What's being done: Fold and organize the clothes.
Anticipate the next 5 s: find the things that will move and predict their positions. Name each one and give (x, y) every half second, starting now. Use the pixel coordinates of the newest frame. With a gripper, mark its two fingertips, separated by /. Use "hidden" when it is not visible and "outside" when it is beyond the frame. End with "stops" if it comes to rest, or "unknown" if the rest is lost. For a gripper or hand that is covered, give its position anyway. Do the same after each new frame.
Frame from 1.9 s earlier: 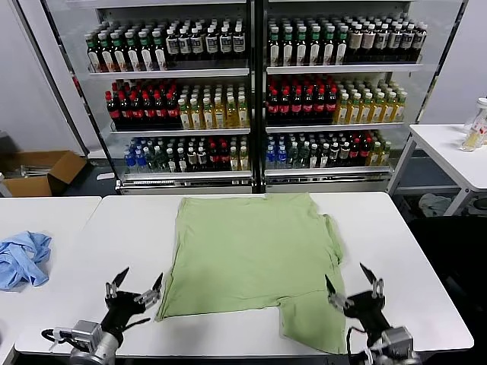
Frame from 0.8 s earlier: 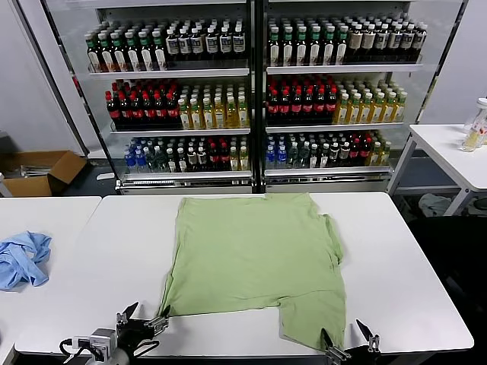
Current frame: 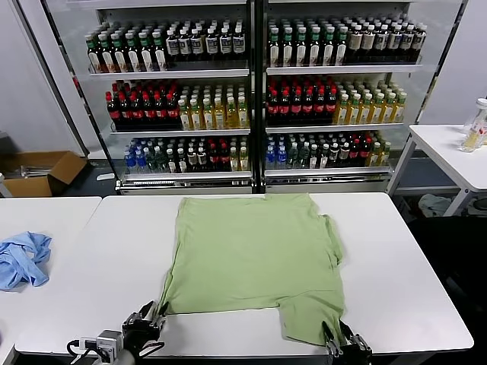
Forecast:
light green shirt: (256, 262) (256, 262) (254, 265) (250, 278) (251, 263) (250, 254) (250, 250) (250, 250) (250, 250) (249, 251) (247, 258)
robot's left gripper: (154, 305)/(169, 306) (163, 303)/(165, 304) (158, 305)/(159, 305) (147, 321)/(149, 322) (148, 290)/(149, 291) (160, 264)/(161, 264) (162, 257)/(165, 257) (146, 259)/(164, 260) (148, 277)/(176, 279) (156, 283)/(169, 284) (160, 295)/(161, 295)
robot's right gripper: (333, 329)/(324, 330) (328, 322)/(326, 323) (331, 326)/(329, 326) (336, 326)/(333, 327) (334, 283)/(332, 284) (328, 260)/(326, 261) (320, 262)/(314, 263) (338, 263)/(315, 269) (342, 277)/(314, 283) (331, 284)/(320, 286) (331, 294)/(329, 294)

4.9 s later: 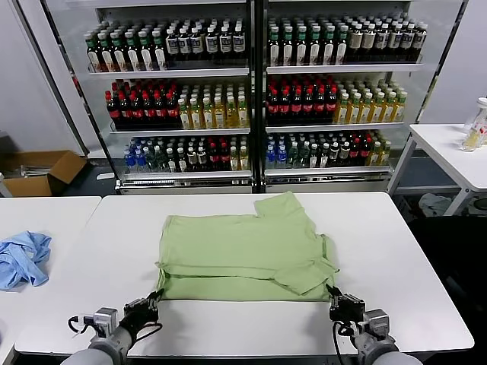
light green shirt: (248, 254) (243, 276) (243, 282) (243, 282) (243, 282) (243, 282) (243, 282) (243, 282) (243, 282) (243, 285) (243, 289)
robot's left gripper: (162, 290)/(163, 291) (150, 317)/(152, 317) (137, 311)/(149, 313) (135, 269)/(165, 275) (141, 240)/(168, 245) (143, 232)/(169, 235) (143, 233)/(167, 236) (149, 234)/(169, 237) (161, 238)/(166, 239) (159, 234)/(160, 234) (156, 242)/(157, 242)
robot's right gripper: (330, 290)/(328, 291) (332, 311)/(330, 312) (346, 294)/(328, 300) (346, 241)/(315, 248) (321, 209)/(294, 214) (306, 205)/(282, 207) (296, 208)/(273, 209) (293, 210)/(274, 211) (287, 212)/(281, 212) (289, 204)/(287, 204) (304, 218)/(303, 218)

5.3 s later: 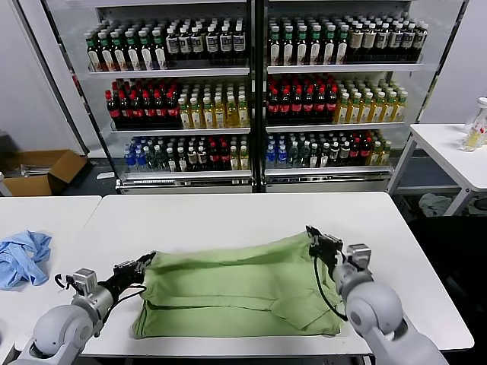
light green shirt: (243, 291) (243, 295) (242, 298) (242, 300) (242, 300) (242, 300) (239, 299) (225, 299) (210, 297) (196, 296) (184, 295)
robot's left gripper: (155, 252)/(156, 252) (156, 269)/(157, 269) (150, 278)/(152, 278) (144, 280)/(152, 282) (128, 275)/(156, 277) (132, 292)/(163, 287) (144, 295)/(158, 292) (140, 286)/(142, 286) (56, 268)/(58, 268) (131, 269)/(133, 269) (188, 266)/(190, 265)
robot's right gripper: (310, 233)/(308, 233) (317, 256)/(315, 256) (325, 272)/(323, 272) (330, 277)/(324, 278) (347, 268)/(321, 273) (355, 267)/(322, 272) (354, 266)/(321, 272) (355, 264)/(322, 270) (358, 259)/(324, 265) (361, 263)/(327, 269) (366, 265)/(332, 270)

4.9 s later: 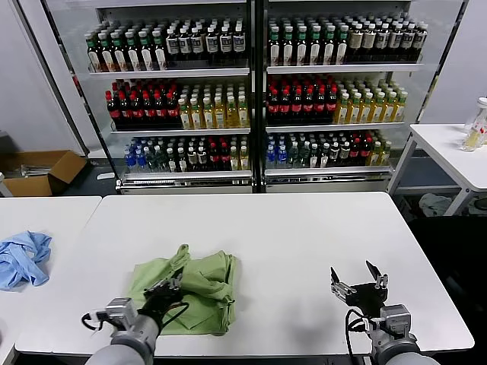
light green shirt: (184, 294) (185, 295) (186, 296) (187, 296) (187, 296) (170, 293) (141, 287) (112, 282) (101, 277) (164, 272) (179, 268)
robot's left gripper: (181, 266)/(183, 266) (210, 266)/(212, 266) (206, 259)/(223, 258) (143, 279)/(175, 277) (131, 291)/(162, 287) (141, 291)/(159, 288) (151, 285)/(153, 285) (79, 256)/(81, 256) (110, 249)/(112, 249) (203, 256)/(205, 255) (214, 239)/(220, 238)
robot's right gripper: (366, 265)/(332, 270) (366, 265)/(331, 270) (360, 261)/(326, 266) (361, 258)/(327, 263) (362, 257)/(328, 262) (362, 256)/(328, 262) (362, 256)/(328, 261) (362, 252)/(328, 257) (368, 254)/(334, 260) stops

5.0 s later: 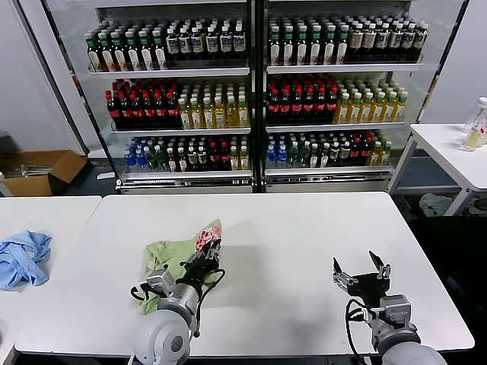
light green shirt: (179, 268) (197, 269) (218, 274) (218, 274) (218, 274) (222, 273) (242, 270) (253, 271) stops
robot's left gripper: (214, 239)/(220, 238) (186, 226)/(209, 226) (162, 232)/(193, 233) (144, 242)/(176, 242) (133, 244)/(166, 243) (126, 246)/(160, 245) (128, 245)/(162, 245) (129, 225)/(166, 232) (129, 207)/(167, 219) (127, 209)/(164, 215) (126, 214)/(162, 219)
robot's right gripper: (369, 254)/(334, 260) (340, 244)/(308, 249) (318, 247)/(287, 253) (291, 263)/(263, 268) (271, 272)/(253, 274) (263, 268)/(260, 268) (289, 257)/(287, 258) (317, 248)/(305, 252) (348, 219)/(318, 227) (363, 211)/(331, 218) (363, 207)/(331, 214)

